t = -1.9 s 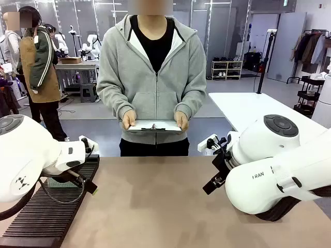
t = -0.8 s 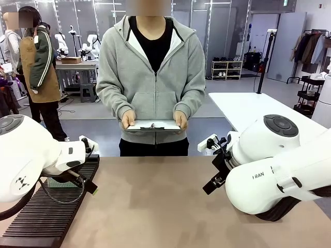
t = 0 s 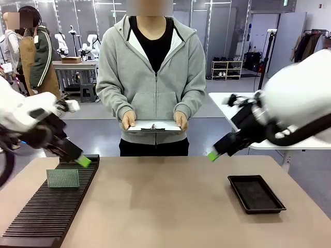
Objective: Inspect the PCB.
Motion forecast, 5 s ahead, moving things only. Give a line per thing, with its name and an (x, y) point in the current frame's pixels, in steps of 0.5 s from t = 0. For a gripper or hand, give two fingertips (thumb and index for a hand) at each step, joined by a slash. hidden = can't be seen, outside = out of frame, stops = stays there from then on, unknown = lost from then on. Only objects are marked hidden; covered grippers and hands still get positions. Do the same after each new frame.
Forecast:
robot's left gripper: (91, 165)/(76, 160) (32, 144)/(30, 153) outside outside outside outside outside outside outside (19, 164)/(24, 146) (18, 177)/(23, 159)
robot's right gripper: (226, 154)/(210, 157) (270, 149)/(263, 137) (301, 151)/(303, 132) (313, 156)/(318, 136) (330, 158)/outside outside stops

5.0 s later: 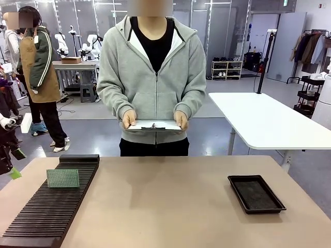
green circuit board: (63, 178) (63, 178) (63, 178) (63, 178) (63, 178) (63, 178) (63, 178) (63, 179) (63, 179) (62, 176) (58, 166)
robot's left gripper: (18, 177)/(23, 159) (14, 179)/(21, 161) (19, 182)/(30, 165) (35, 176)/(45, 162) (37, 176)/(48, 164) (39, 181)/(51, 170) (44, 186)/(53, 177) (45, 186)/(52, 179) (49, 183)/(50, 182) (50, 182)/(50, 182) (46, 170)/(47, 169)

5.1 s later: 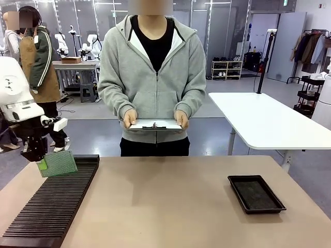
green circuit board: (57, 164) (61, 161) (72, 153) (76, 150) (81, 148) (96, 144) (102, 145) stops
clipboard with white paper: (155, 125) (155, 125) (155, 125) (156, 125) (157, 125) (158, 126) (159, 126) (159, 125) (160, 125) (164, 123) (172, 122)
hand on the left: (133, 123)/(130, 129) (134, 123)/(130, 129) (134, 123)/(130, 129) (135, 123)/(131, 129) (137, 124)/(133, 129) (137, 124)/(133, 129) (138, 124)/(134, 129) (139, 122)/(134, 128) (140, 121)/(135, 128) (136, 120)/(132, 127) (115, 121)/(112, 129)
hand on the right: (179, 124)/(182, 129) (180, 124)/(182, 129) (180, 124)/(183, 129) (181, 125)/(184, 129) (182, 125)/(185, 129) (183, 125)/(186, 130) (184, 125)/(186, 130) (184, 124)/(186, 129) (182, 122)/(185, 128) (186, 120)/(189, 126) (192, 118)/(195, 125)
robot's left gripper: (45, 169)/(45, 169) (48, 171)/(48, 170) (67, 164)/(67, 165) (75, 162)/(75, 162) (77, 159)/(77, 159) (96, 154)/(96, 155) (102, 153)/(103, 153) stops

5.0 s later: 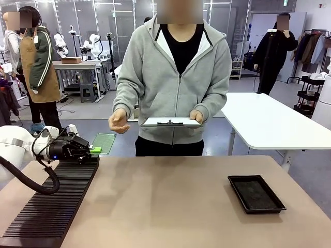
green circuit board: (102, 144) (102, 144) (102, 144) (102, 144) (102, 143) (102, 142) (105, 138) (106, 138) (107, 136) (113, 124) (129, 107)
clipboard with white paper: (172, 122) (175, 121) (175, 123) (173, 122) (170, 123) (165, 123) (164, 125) stops
hand on the left: (115, 121)/(112, 129) (107, 132)/(107, 138) (105, 137)/(108, 142) (105, 137)/(108, 142) (105, 137)/(108, 142) (105, 136)/(109, 141) (109, 133)/(111, 137) (110, 131)/(112, 136) (111, 130)/(113, 135) (117, 118)/(117, 122) (130, 102)/(128, 107)
hand on the right: (192, 118)/(195, 125) (192, 117)/(195, 124) (191, 116)/(194, 121) (187, 114)/(190, 120) (186, 115)/(190, 121) (185, 118)/(189, 123) (185, 119)/(189, 125) (186, 120)/(190, 125) stops
robot's left gripper: (102, 152)/(102, 152) (102, 152)/(102, 152) (102, 152)/(102, 152) (102, 152)/(102, 152) (102, 152)/(102, 152) (100, 147)/(102, 157) (99, 146)/(102, 158) (97, 143)/(102, 159) stops

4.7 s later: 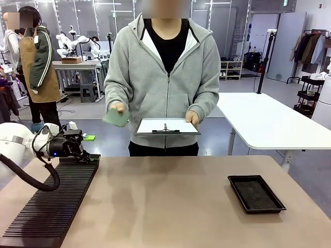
green circuit board: (116, 117) (138, 100) (160, 83) (169, 78) (166, 81) (163, 81) (162, 79) (161, 77) (159, 85) (158, 94) (157, 95)
clipboard with white paper: (167, 126) (166, 125) (165, 124) (165, 123) (164, 122) (162, 120) (160, 119) stops
hand on the left: (121, 110)/(119, 115) (136, 97)/(134, 102) (151, 84)/(148, 89) (156, 81)/(155, 82) (155, 82)/(153, 79) (154, 82)/(150, 77) (152, 81)/(147, 76) (146, 80)/(147, 80) (144, 86)/(146, 89) (144, 92)/(145, 97) (143, 93)/(144, 97)
hand on the right: (188, 121)/(192, 127) (188, 120)/(192, 126) (187, 119)/(191, 125) (187, 119)/(191, 124) (186, 118)/(190, 123) (185, 117)/(189, 122) stops
robot's left gripper: (97, 141)/(101, 157) (97, 141)/(101, 157) (97, 141)/(101, 157) (97, 141)/(101, 157) (81, 146)/(86, 164) (32, 152)/(42, 174) (3, 161)/(21, 183) stops

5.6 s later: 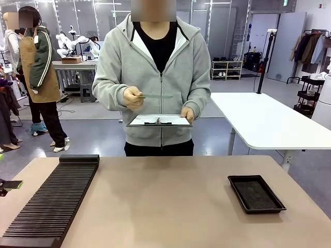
green circuit board: (157, 96) (166, 97) (173, 107) (178, 114) (184, 120) (187, 125) (190, 127) stops
clipboard with white paper: (159, 120) (163, 123) (165, 125) (166, 125) (170, 126) (174, 126) (178, 127) stops
hand on the left: (142, 94)/(143, 98) (159, 96)/(158, 101) (169, 105)/(164, 111) (172, 111)/(165, 118) (178, 115)/(170, 122) (181, 119)/(173, 125) (183, 120)/(175, 127) (186, 121)/(178, 129) (185, 122)/(178, 129) (183, 122)/(177, 129) (183, 121)/(176, 129)
hand on the right: (183, 116)/(187, 122) (184, 118)/(189, 123) (184, 119)/(189, 124) (184, 119)/(189, 125) (188, 118)/(193, 125) (193, 119)/(198, 125) (197, 120)/(201, 127) stops
robot's right gripper: outside outside outside outside (293, 153)/(290, 131) (254, 151)/(248, 128) (228, 152)/(224, 126) (211, 145)/(208, 118) (191, 144)/(188, 117) (186, 140)/(184, 122) (185, 133)/(184, 128)

